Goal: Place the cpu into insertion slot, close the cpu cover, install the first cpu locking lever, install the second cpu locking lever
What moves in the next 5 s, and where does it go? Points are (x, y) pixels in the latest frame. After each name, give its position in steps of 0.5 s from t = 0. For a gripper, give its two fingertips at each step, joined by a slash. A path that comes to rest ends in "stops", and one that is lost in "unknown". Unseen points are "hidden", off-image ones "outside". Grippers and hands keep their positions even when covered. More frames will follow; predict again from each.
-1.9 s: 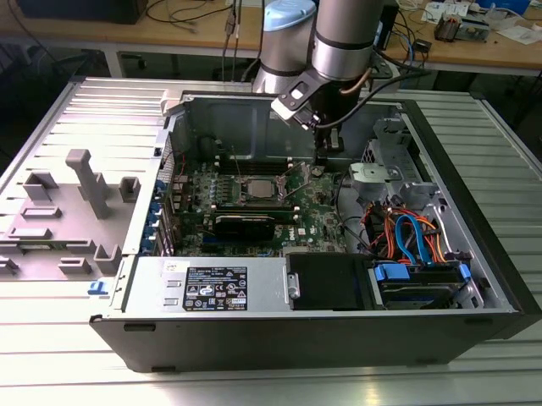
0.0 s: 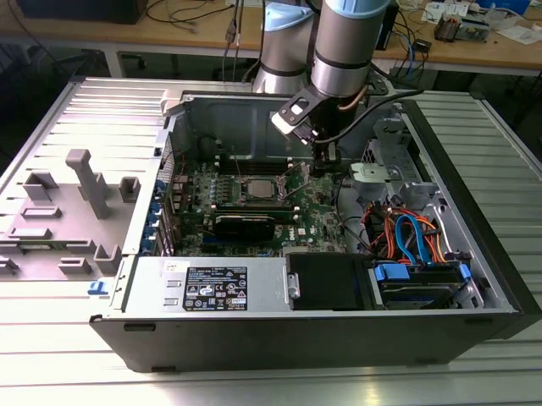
metal CPU socket cover: (295, 179) (293, 179) (292, 178) (290, 177) (289, 176) (287, 176) (284, 176) (280, 177) (273, 179) (270, 181) (267, 184)
gripper: (316, 173)/(316, 173) (314, 173)/(314, 173) (309, 173)/(309, 173) (307, 173)/(307, 172) (304, 173)/(304, 172) (300, 173)/(300, 172) (298, 173)/(298, 172) (294, 173)/(294, 172) (288, 173)/(288, 172) (283, 172)/(283, 172) (276, 173)/(276, 172)

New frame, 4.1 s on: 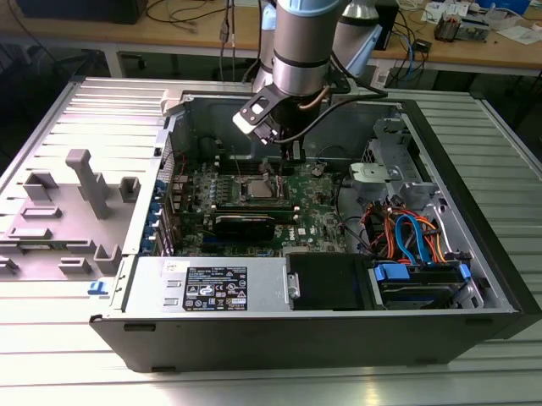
metal CPU socket cover: (272, 179) (269, 182) (267, 184) (264, 187) stops
gripper: (286, 172)/(286, 172) (282, 172)/(282, 172) (274, 173)/(274, 173) (264, 173)/(264, 173) (256, 175)/(256, 175) (252, 179)/(252, 178) (249, 183)/(249, 183) (249, 188)/(249, 187) (254, 185)/(254, 185) (262, 185)/(262, 185) (262, 185)/(262, 185)

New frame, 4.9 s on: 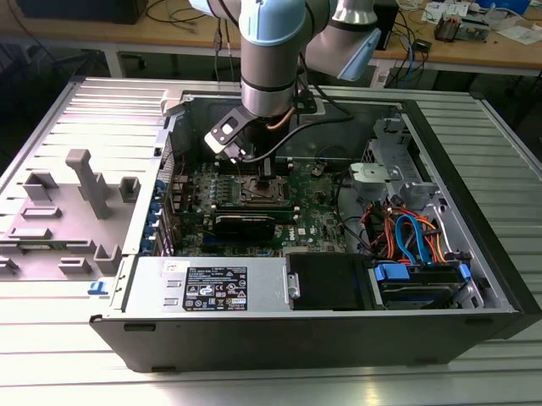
gripper: (262, 185)/(262, 185) (262, 185)/(262, 185) (262, 185)/(262, 185) (263, 180)/(263, 180) (263, 179)/(262, 179) (263, 173)/(263, 173) stops

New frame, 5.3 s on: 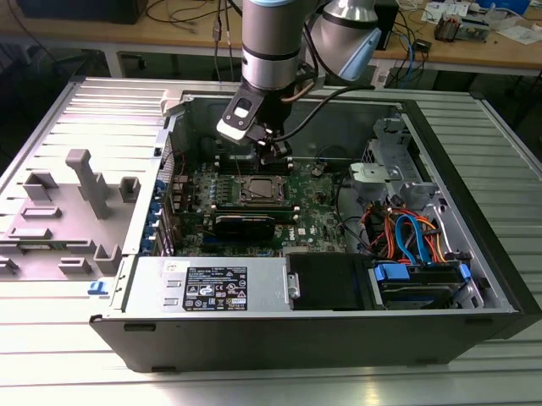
gripper: (262, 169)/(262, 169) (262, 169)/(262, 169) (262, 169)/(261, 169) (261, 169)/(261, 169) (261, 169)/(261, 169) (261, 166)/(261, 166) (261, 166)/(261, 166) (259, 166)/(259, 166) (257, 166)/(257, 166) (253, 166)/(253, 165) (252, 165)/(251, 165)

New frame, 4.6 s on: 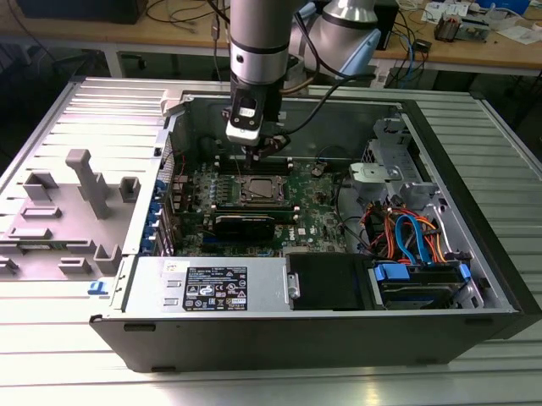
gripper: (252, 165)/(252, 165) (252, 165)/(251, 165) (252, 165)/(251, 165) (252, 165)/(251, 165) (251, 165)/(251, 165) (241, 165)/(241, 165) (230, 165)/(230, 164) stops

